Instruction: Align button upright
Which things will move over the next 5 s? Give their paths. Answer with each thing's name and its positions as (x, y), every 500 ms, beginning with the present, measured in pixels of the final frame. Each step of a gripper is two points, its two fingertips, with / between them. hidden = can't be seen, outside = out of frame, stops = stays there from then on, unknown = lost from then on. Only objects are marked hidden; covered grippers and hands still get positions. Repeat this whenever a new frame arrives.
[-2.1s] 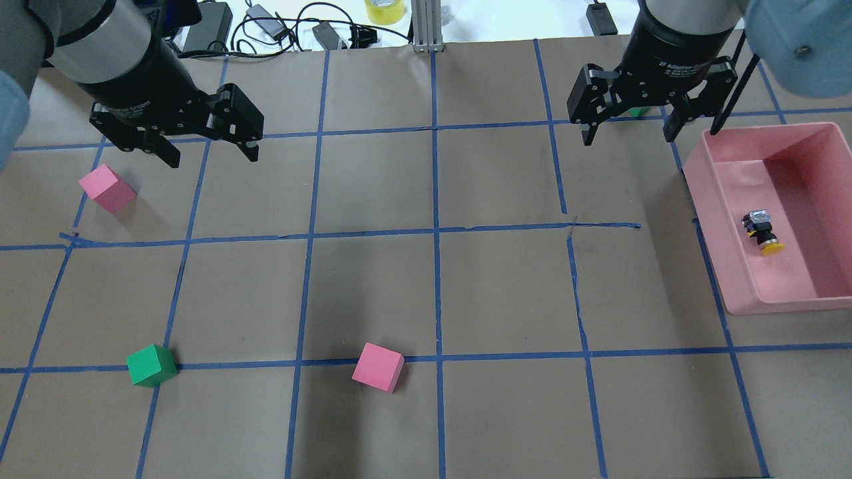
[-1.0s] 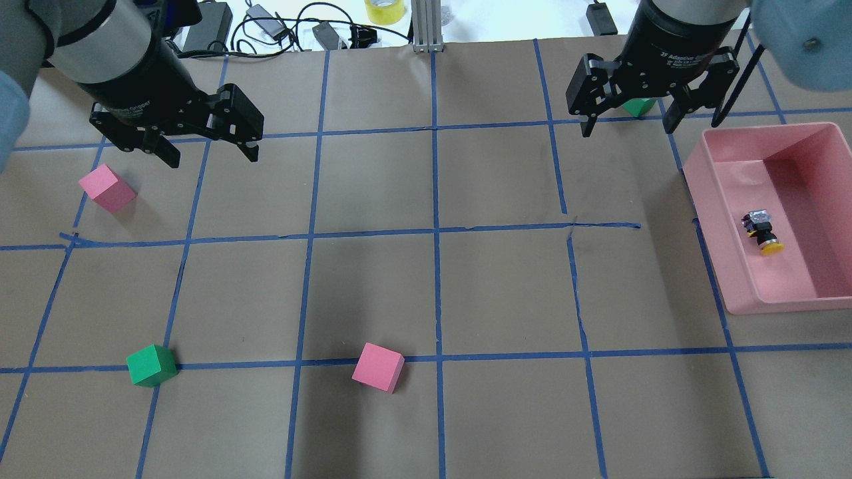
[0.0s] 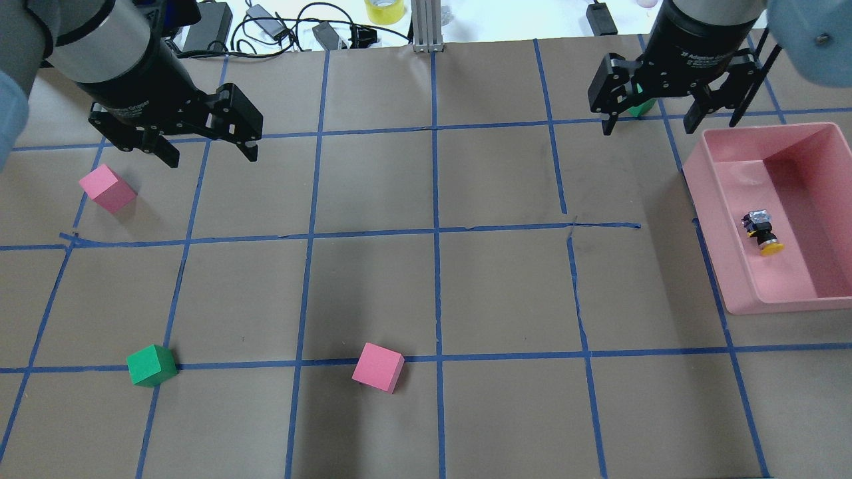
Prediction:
robot's right gripper: (610, 128)/(685, 127) (696, 114)/(772, 116) (765, 126)/(834, 124) (773, 159)/(836, 157) (765, 193)/(823, 194) (762, 205)/(817, 207) (759, 219)/(812, 224) (749, 230)/(801, 236) (745, 235)/(795, 241) (752, 239)/(782, 243) (760, 235)/(779, 238)

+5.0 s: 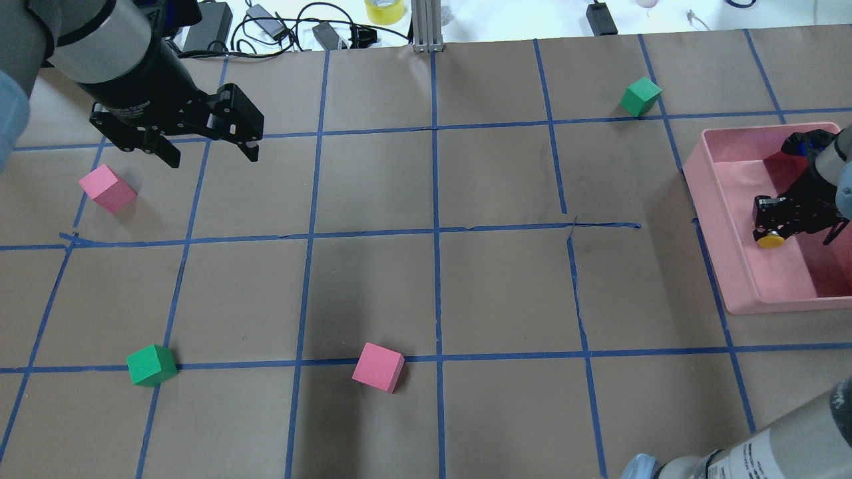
yellow-capped black push button: (768, 226) (791, 204) (813, 177) (766, 163) (651, 163) (536, 164) (475, 183) (450, 188) (430, 191) (422, 195) (422, 196)
robot's right gripper: (760, 235)/(779, 238) (781, 213)/(801, 215) (806, 191)/(828, 193) (780, 157)/(802, 158) (646, 151)/(666, 149) (529, 176)/(547, 172) (466, 195)/(482, 191) (430, 197)/(446, 194) (419, 200)/(434, 197) stops

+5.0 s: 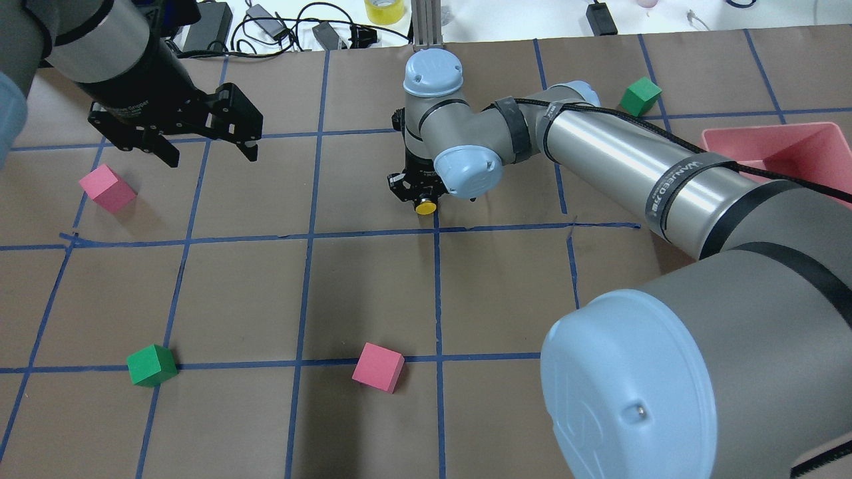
robot's left gripper: (180, 161)/(252, 155) (179, 160)/(251, 154) (183, 158)/(254, 151) (211, 157)/(275, 150) (284, 157)/(339, 148) (360, 185)/(409, 172) (397, 210)/(437, 197) (405, 215)/(443, 203) (408, 212)/(441, 201) (405, 209)/(434, 200) (402, 207)/(430, 198)
robot's right gripper: (418, 206)/(434, 203) (406, 203)/(446, 196) (432, 184)/(480, 173) (532, 152)/(587, 142) (612, 152)/(672, 137) (638, 156)/(699, 141) (640, 148)/(706, 138) (625, 146)/(695, 146) (598, 156)/(669, 156) (608, 160)/(681, 158) (614, 163)/(689, 160)

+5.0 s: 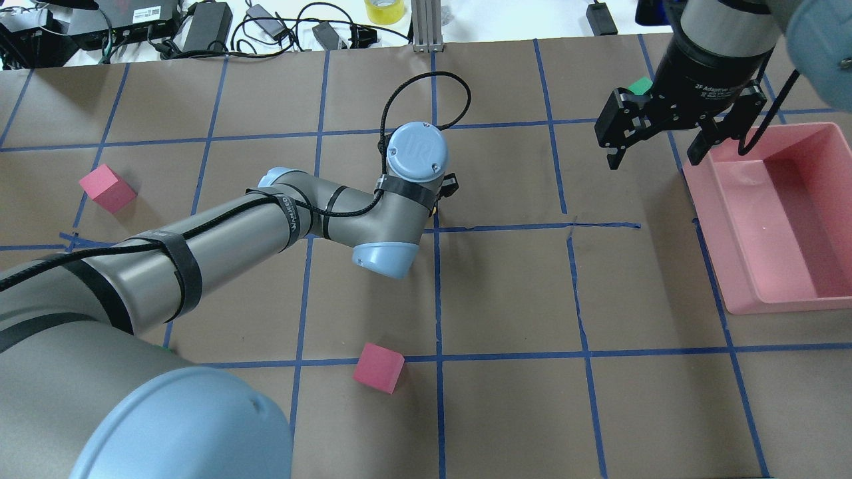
yellow-capped black push button: hidden hidden hidden hidden hidden hidden hidden hidden hidden (409, 181) (388, 184)
robot's left gripper: (402, 207)/(430, 198) (407, 210)/(436, 201) (411, 207)/(439, 198) (408, 208)/(435, 200) (404, 208)/(432, 200) (405, 210)/(433, 202) (409, 210)/(430, 203) (410, 207)/(429, 201) (409, 196)/(428, 193) (400, 190)/(421, 188) (380, 194)/(400, 190)
robot's right gripper: (614, 163)/(689, 160) (615, 165)/(689, 161) (619, 162)/(695, 158) (621, 163)/(697, 159) (622, 164)/(698, 160) (622, 162)/(699, 159) (622, 161)/(698, 158) (627, 163)/(704, 159) (630, 163)/(707, 158) (628, 163)/(705, 159) (631, 152)/(710, 147)

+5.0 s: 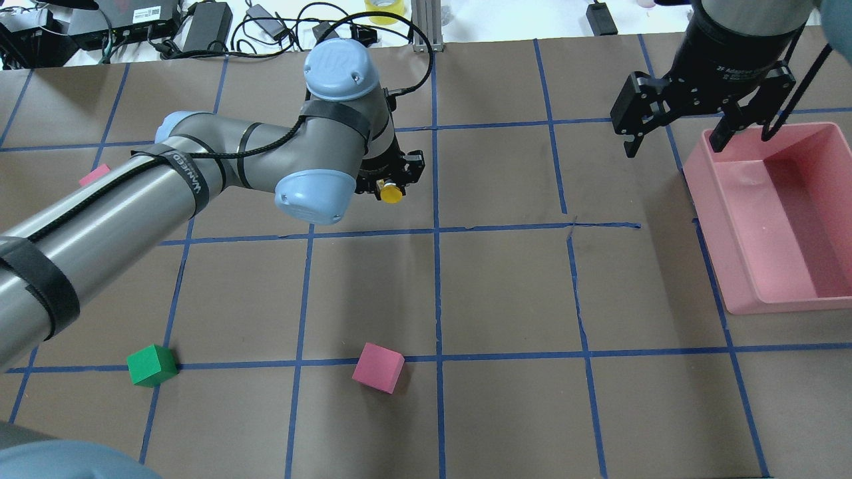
yellow-capped black push button: (387, 184) (369, 191) (365, 205) (377, 201) (376, 205) (377, 206) (375, 213) (361, 221) (359, 227) (361, 232) (364, 236)
robot's left gripper: (379, 194)/(400, 190) (359, 202)/(380, 195) (354, 216)/(375, 207) (371, 214)/(388, 198) (380, 214)/(392, 195) (376, 219)/(385, 199) (375, 227)/(383, 207) (359, 232)/(366, 213) (359, 234)/(365, 217) (361, 240)/(368, 223) (363, 243)/(370, 226)
robot's right gripper: (631, 151)/(710, 147) (625, 152)/(702, 148) (624, 149)/(702, 145) (626, 148)/(704, 143) (625, 145)/(703, 140) (625, 146)/(703, 140) (627, 145)/(705, 139) (629, 140)/(707, 134) (627, 129)/(706, 123) stops

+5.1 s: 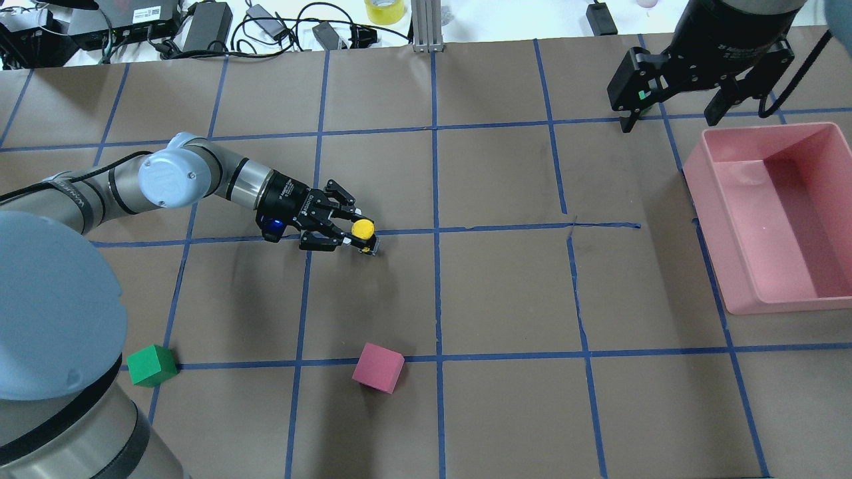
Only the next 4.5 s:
robot's left gripper: (365, 244)/(371, 226) (367, 246)/(373, 229) (365, 249)/(372, 231) (359, 252)/(370, 222) (348, 241)/(362, 203) (297, 231)/(319, 188) (231, 222)/(272, 185) (204, 200)/(261, 173) (190, 165)/(258, 147) (170, 138)/(243, 126)

